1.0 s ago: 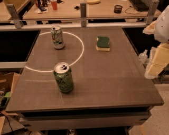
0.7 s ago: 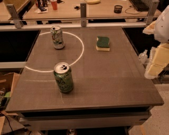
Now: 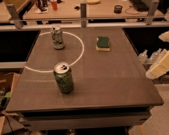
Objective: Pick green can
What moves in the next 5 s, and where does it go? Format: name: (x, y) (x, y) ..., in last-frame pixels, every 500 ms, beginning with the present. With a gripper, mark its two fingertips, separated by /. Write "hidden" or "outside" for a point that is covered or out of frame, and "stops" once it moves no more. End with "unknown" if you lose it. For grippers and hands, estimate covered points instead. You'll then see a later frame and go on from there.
green LaCroix can: (64, 78) (64, 78) (64, 78) (64, 78) (64, 78) (64, 78) (64, 78) (64, 78) (64, 78) (63, 78) (59, 79)
robot gripper: (148, 75)/(160, 37) (150, 75)/(167, 41) (149, 72)/(168, 42) (148, 70)/(165, 42) (146, 78)/(159, 44) (137, 99)/(138, 54) (124, 115)/(118, 63) (103, 121)/(103, 68) (82, 124)/(87, 72) (68, 124)/(75, 72) (57, 119)/(66, 70)

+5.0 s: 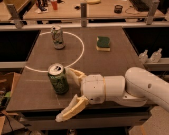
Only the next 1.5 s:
green LaCroix can: (59, 79) (57, 79) (56, 80) (52, 84)
robot gripper: (57, 119)/(66, 70) (51, 116)/(60, 68) (46, 114)/(56, 67) (42, 101)/(49, 71)

